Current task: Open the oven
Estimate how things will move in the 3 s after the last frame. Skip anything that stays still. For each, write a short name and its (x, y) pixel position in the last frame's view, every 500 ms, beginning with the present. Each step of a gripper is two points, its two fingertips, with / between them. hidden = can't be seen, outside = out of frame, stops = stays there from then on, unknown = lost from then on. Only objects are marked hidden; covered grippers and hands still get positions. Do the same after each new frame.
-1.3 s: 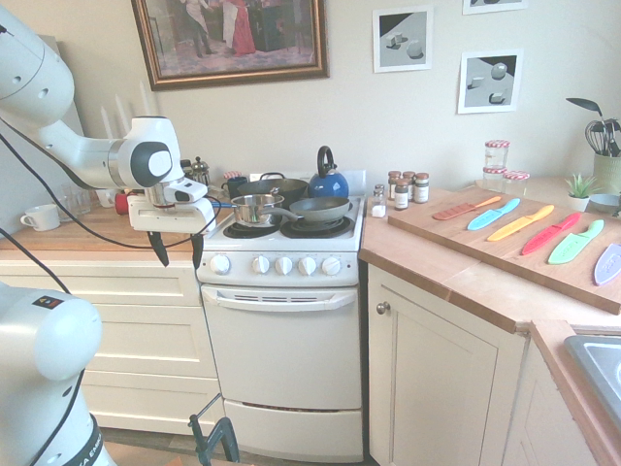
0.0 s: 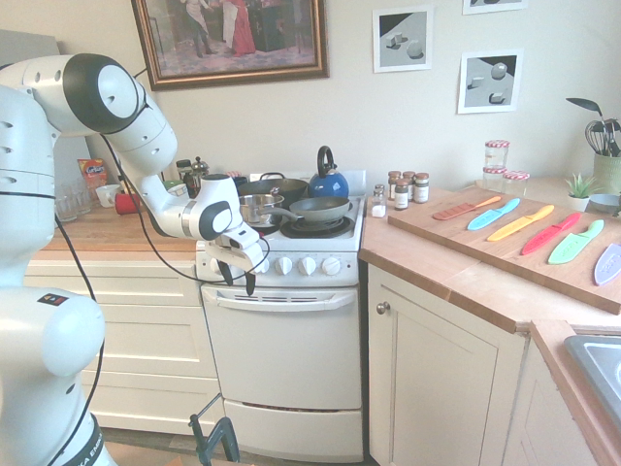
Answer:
white oven door: (285, 349) (285, 349) (285, 349) (285, 349) (285, 350) (282, 355) (278, 363)
robot gripper: (230, 285)/(250, 295) (233, 292)/(244, 305) (234, 301)/(243, 316) (244, 303)/(251, 319) (245, 310)/(251, 328) (244, 327)/(250, 348) (245, 351)/(250, 375)

